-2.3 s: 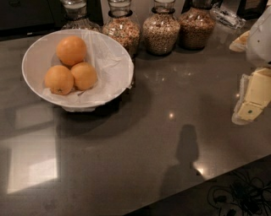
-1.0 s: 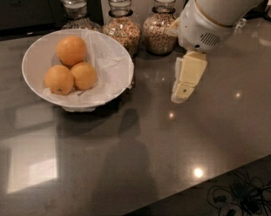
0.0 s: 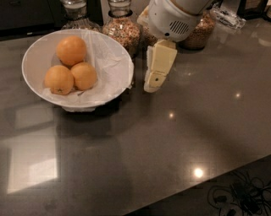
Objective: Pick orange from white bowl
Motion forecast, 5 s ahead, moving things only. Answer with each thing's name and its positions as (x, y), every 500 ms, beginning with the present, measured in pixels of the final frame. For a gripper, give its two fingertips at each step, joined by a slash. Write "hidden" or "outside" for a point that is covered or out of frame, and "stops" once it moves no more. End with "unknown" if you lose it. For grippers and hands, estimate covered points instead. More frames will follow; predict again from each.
robot gripper: (149, 89)/(138, 22) (128, 80)/(121, 16) (107, 70)/(104, 10) (91, 64)/(93, 7) (86, 64)/(95, 10) (81, 64)/(97, 13) (76, 61)/(101, 15) (72, 56)/(103, 16) (67, 53)/(99, 17) (62, 50)/(95, 17) (59, 51)/(91, 21)

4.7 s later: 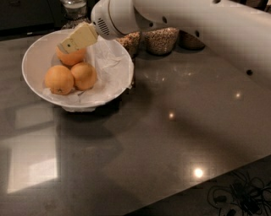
orange: (72, 51) (72, 51) (72, 51) (72, 51) (71, 51) (71, 51) (69, 51) (68, 52) (70, 52) (72, 48) (79, 41)
orange with visible stem mark: (59, 80) (59, 80) (59, 80) (59, 80) (59, 80) (59, 80) (62, 80) (63, 79) (58, 77) (63, 80) (65, 81)
robot gripper: (60, 49)/(94, 18) (58, 52)/(89, 23) (56, 55)/(85, 29) (55, 57)/(82, 32) (56, 58)/(80, 36) (58, 59)/(78, 40) (57, 60)/(76, 43) (56, 62)/(74, 44) (58, 61)/(75, 45) (62, 58)/(78, 40) (71, 52)/(84, 31)

